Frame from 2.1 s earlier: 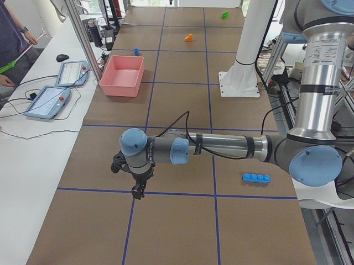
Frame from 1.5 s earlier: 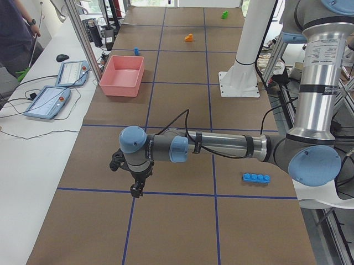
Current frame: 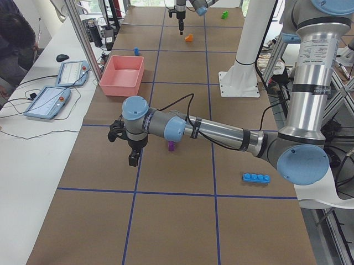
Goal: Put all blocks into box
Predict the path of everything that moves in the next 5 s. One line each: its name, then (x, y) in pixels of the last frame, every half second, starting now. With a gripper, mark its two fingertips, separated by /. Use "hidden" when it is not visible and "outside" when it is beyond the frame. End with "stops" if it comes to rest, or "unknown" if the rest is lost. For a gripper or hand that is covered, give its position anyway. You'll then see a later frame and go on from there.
orange block: (189, 38) (189, 38) (189, 38) (186, 36) (181, 33) (176, 30) (168, 30) (159, 31) (148, 37) (137, 42) (127, 44)
robot's left gripper: (136, 164)/(142, 147) (136, 164)/(142, 147) (135, 164)/(142, 147) (135, 163)/(142, 146) (140, 150)/(146, 135) (151, 136)/(159, 123) (156, 136)/(168, 126) (161, 136)/(175, 128) (163, 138)/(176, 131) (162, 139)/(175, 133) (163, 141)/(176, 135)
robot's right gripper: (181, 35)/(180, 30) (188, 39)/(186, 34) (189, 41)/(188, 36) (190, 41)/(189, 39) (188, 37)/(187, 35) (178, 32)/(178, 30) (170, 30)/(170, 28) (160, 32)/(161, 30) (149, 39)/(150, 38) (136, 45)/(138, 44) (127, 46)/(129, 45)

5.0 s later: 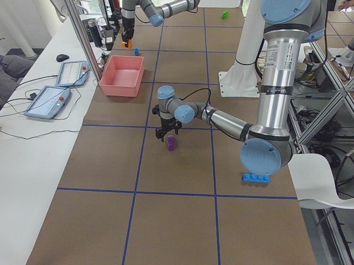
orange block: (127, 44) (125, 52) (125, 59) (127, 64) (130, 70) stops
purple block: (171, 143) (171, 143) (171, 143) (171, 143) (171, 143) (173, 139) (174, 129) (166, 107) (156, 85) (138, 69) (131, 70)
robot's left gripper: (163, 141)/(176, 135) (163, 142)/(176, 135) (163, 143)/(176, 136) (163, 144)/(176, 138) (165, 146)/(177, 140) (169, 144)/(174, 141) (172, 130)/(177, 127) (168, 107)/(172, 104) (152, 87)/(156, 83) (134, 72)/(137, 68) (119, 67)/(122, 64)
robot's right gripper: (127, 47)/(129, 45) (124, 53)/(126, 51) (124, 60)/(125, 58) (122, 60)/(126, 56) (119, 51)/(124, 47) (121, 40)/(127, 35) (126, 32)/(130, 26) (130, 34)/(132, 28) (131, 42)/(132, 35) (133, 48)/(134, 41) (136, 51)/(136, 44)

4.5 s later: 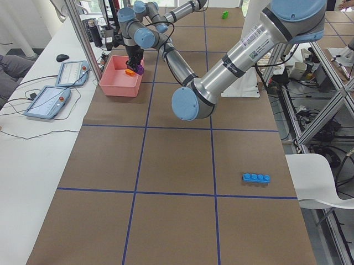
purple block: (139, 69) (132, 70) (125, 70) (118, 71) (119, 70) (121, 71) (125, 78) (127, 81) stops
robot's left gripper: (136, 72)/(139, 69) (120, 68)/(123, 64) (118, 71)/(120, 67) (119, 75)/(121, 71) (119, 75)/(122, 72) (122, 71)/(124, 68) (124, 72)/(126, 67) (122, 70)/(126, 61) (119, 69)/(124, 60) (124, 89)/(130, 80) (140, 117)/(147, 108)
robot's right gripper: (133, 47)/(134, 40) (135, 51)/(136, 44) (136, 52)/(137, 44) (136, 53)/(137, 46) (136, 54)/(137, 49) (133, 47)/(133, 45) (127, 37)/(128, 34) (122, 34)/(123, 32) (121, 43)/(122, 41) (120, 54)/(121, 51) (122, 60)/(122, 58)

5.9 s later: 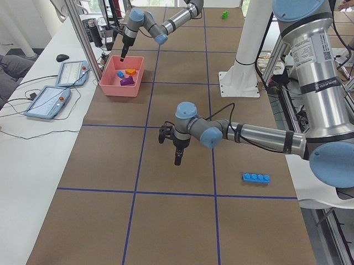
robot's left gripper: (178, 165)/(180, 151) (202, 179)/(203, 163) (218, 179)/(216, 162) (229, 179)/(227, 162) (242, 179)/(242, 163) (250, 181)/(249, 166) (250, 184)/(251, 170) (251, 185)/(252, 172) (252, 182)/(252, 176) (256, 172)/(255, 166) (256, 149)/(255, 143)
robot's right gripper: (121, 60)/(123, 55) (126, 52)/(129, 46) (139, 40)/(141, 33) (156, 27)/(155, 20) (165, 25)/(164, 18) (169, 23)/(167, 17) (172, 22)/(171, 16) (174, 22)/(172, 16) (175, 21)/(173, 14) (183, 14)/(180, 9) (188, 10)/(185, 6)

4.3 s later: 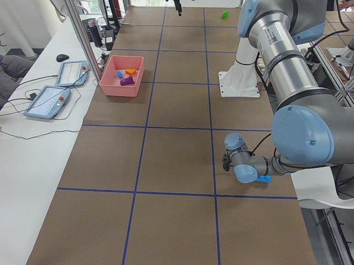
robot's left gripper: (253, 179)/(253, 173) (258, 156)/(258, 151) (239, 131)/(238, 126) (203, 105)/(202, 100) (175, 87)/(174, 82) (164, 80)/(164, 75) (160, 77)/(159, 72) (159, 76)/(159, 72) (151, 71)/(150, 66) (132, 56)/(130, 51) (119, 56)/(116, 51)
robot's right gripper: (180, 17)/(177, 11) (186, 11)/(183, 7) (190, 9)/(187, 4) (194, 9)/(192, 4) (203, 12)/(200, 8) (213, 13)/(209, 9) (220, 13)/(214, 10) (224, 13)/(218, 11) (226, 14)/(220, 12) stops

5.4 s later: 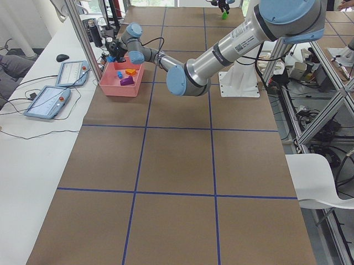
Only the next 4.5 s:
long blue block: (116, 59) (119, 61) (122, 65) (121, 71) (121, 76) stops
green block: (225, 15) (224, 15) (223, 14) (218, 11) (214, 9) hidden hidden hidden hidden (138, 13)
robot's left gripper: (114, 62)/(112, 57) (118, 66)/(116, 62) (121, 66)/(118, 62) (122, 67)/(119, 61) (123, 68)/(119, 61) (125, 70)/(117, 58) (123, 70)/(116, 58) (107, 84)/(102, 72) (102, 118)/(101, 106) (103, 132)/(102, 120)
robot's right gripper: (228, 15)/(223, 13) (226, 16)/(224, 15) (224, 16)/(222, 15) (222, 15)/(220, 14) (218, 12)/(216, 11) (206, 5)/(204, 3) outside outside outside (139, 10)/(140, 9)

